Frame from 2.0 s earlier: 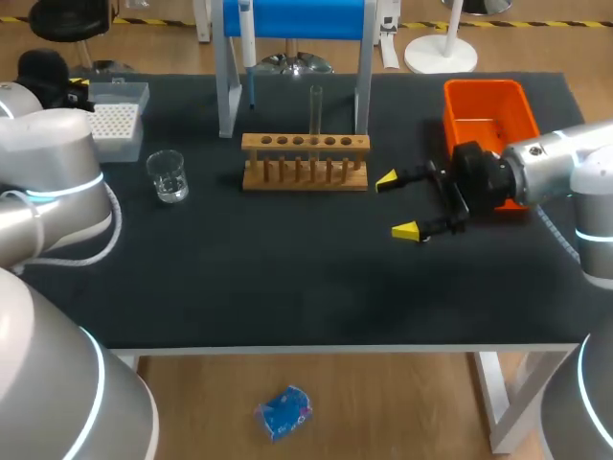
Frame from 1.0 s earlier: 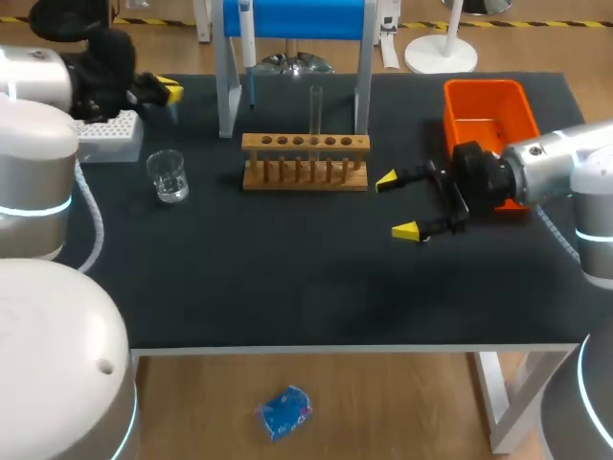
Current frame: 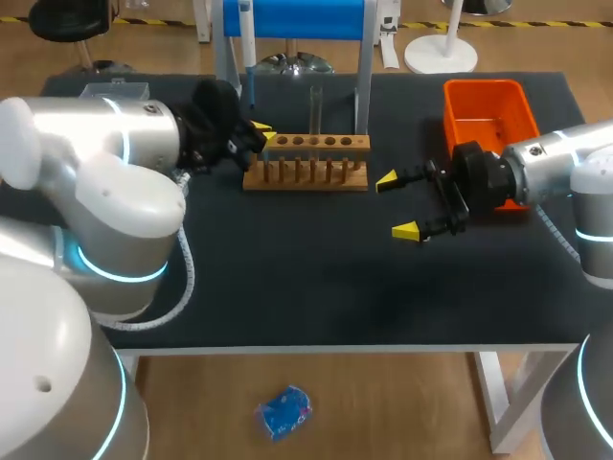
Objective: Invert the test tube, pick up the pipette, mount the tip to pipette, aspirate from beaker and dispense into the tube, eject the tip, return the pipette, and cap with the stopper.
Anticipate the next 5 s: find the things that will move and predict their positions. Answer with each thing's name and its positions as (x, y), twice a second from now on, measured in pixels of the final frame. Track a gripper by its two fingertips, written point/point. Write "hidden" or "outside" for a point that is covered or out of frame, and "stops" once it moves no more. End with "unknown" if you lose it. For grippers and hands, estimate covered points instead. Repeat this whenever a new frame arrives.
translucent blue pipette tip: (265, 149) (287, 171) (308, 192) (316, 198) (321, 201) (328, 202) (329, 204) (329, 204) (329, 205) (334, 207) (339, 210)
robot's left gripper: (270, 131)/(273, 134) (289, 146)/(292, 148) (320, 178)/(321, 182) (321, 182)/(322, 185) (330, 186)/(331, 189) (336, 187)/(337, 190) (337, 190)/(338, 193) (337, 190)/(338, 193) (336, 190)/(337, 193) (337, 190)/(337, 193) (322, 151)/(330, 173)
robot's right gripper: (388, 231)/(374, 191) (379, 233)/(364, 194) (360, 235)/(348, 195) (359, 236)/(348, 196) (345, 230)/(334, 194) (328, 223)/(321, 192) (319, 214)/(315, 195) (316, 211)/(314, 199) (315, 210)/(313, 204) stops

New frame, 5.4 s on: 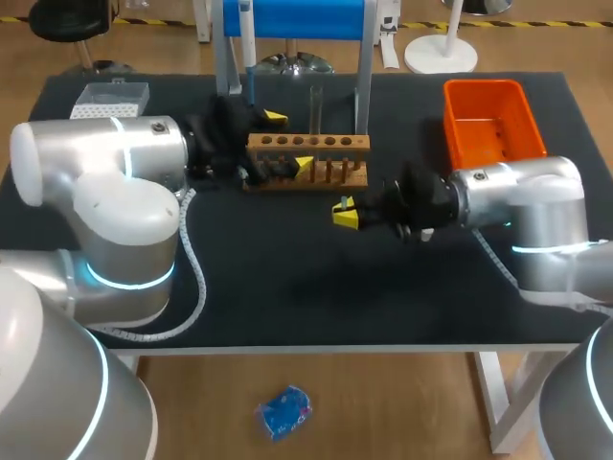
translucent blue pipette tip: (343, 212) (362, 223) (378, 231) stops
robot's left gripper: (288, 122)/(311, 158) (263, 108)/(290, 137) (260, 100)/(288, 128) (257, 98)/(286, 125) (235, 69)/(272, 86) (231, 43)/(272, 53) (236, 38)/(279, 46) (233, 39)/(276, 46) (233, 29)/(265, 34) (236, 26)/(257, 29) (235, 25)/(254, 28)
robot's right gripper: (330, 217)/(329, 214) (347, 231)/(346, 228) (366, 236)/(365, 233) stops

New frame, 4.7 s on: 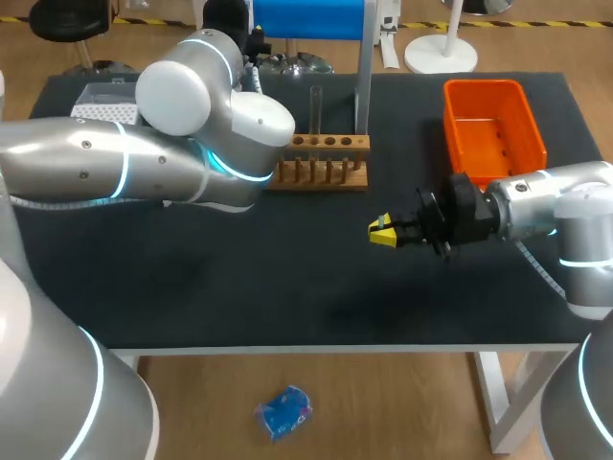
white and blue pipette: (248, 43) (248, 43) hidden hidden hidden hidden hidden hidden (278, 46) (302, 73) (323, 93)
robot's left gripper: (235, 26)/(255, 28) (235, 25)/(254, 27) (235, 24)/(253, 26) (239, 24)/(251, 26) (238, 21)/(250, 22) (236, 7)/(248, 9) outside (249, 2)/(261, 4) (277, 21)/(287, 27) (309, 58)/(316, 67) (332, 76)/(337, 87)

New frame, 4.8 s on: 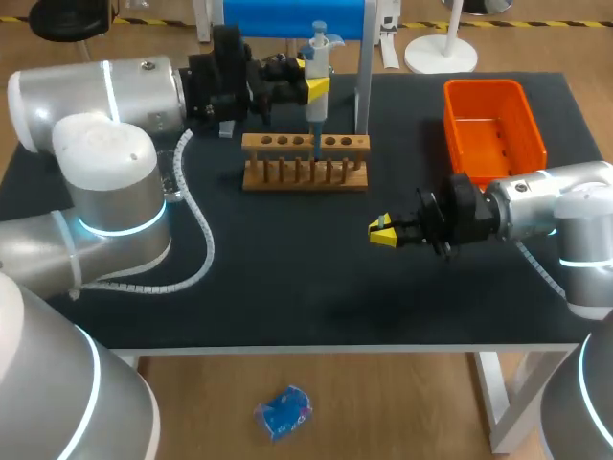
translucent blue pipette tip: (379, 229) (379, 229) (379, 229) (373, 227) (352, 215) (341, 203) (338, 196) (336, 192) stops
white and blue pipette: (317, 88) (333, 100) (340, 104) stops
robot's left gripper: (323, 69)/(328, 79) (343, 84)/(349, 95) stops
robot's right gripper: (367, 236)/(366, 233) (367, 236)/(366, 233) (367, 236)/(366, 233) (365, 236)/(364, 234) (338, 222)/(337, 220) (327, 208)/(326, 205) (324, 200)/(323, 198) (321, 194)/(320, 191) stops

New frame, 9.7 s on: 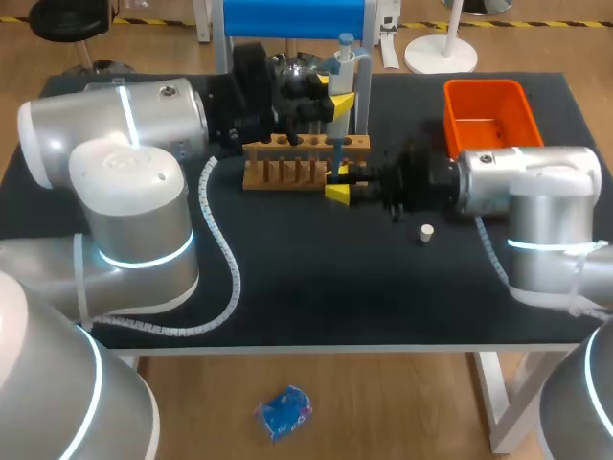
translucent blue pipette tip: (334, 188) (326, 185) (318, 183) (299, 180) (269, 178) (245, 175) (178, 156) (159, 162) (155, 163) (151, 159) (147, 155)
white and blue pipette: (340, 103) (333, 100) (326, 98) (304, 97) (265, 98) (240, 96) (169, 80) (141, 82) (135, 82) (129, 78) (123, 74)
robot's left gripper: (346, 84)/(353, 95) (347, 85)/(353, 96) (346, 85)/(353, 96) (300, 70)/(308, 81) (267, 78)/(276, 89) (239, 75)/(248, 84) (166, 61)/(175, 70) (133, 61)/(143, 70) (132, 62)/(142, 71) (127, 56)/(136, 65) (118, 53)/(127, 61)
robot's right gripper: (322, 189)/(322, 180) (347, 210)/(336, 174) (375, 217)/(358, 180) (376, 218)/(359, 180) (375, 217)/(358, 180) (375, 218)/(358, 180) (353, 218)/(342, 180) (280, 232)/(284, 191) (273, 233)/(281, 192) (236, 229)/(254, 192) (210, 218)/(230, 183)

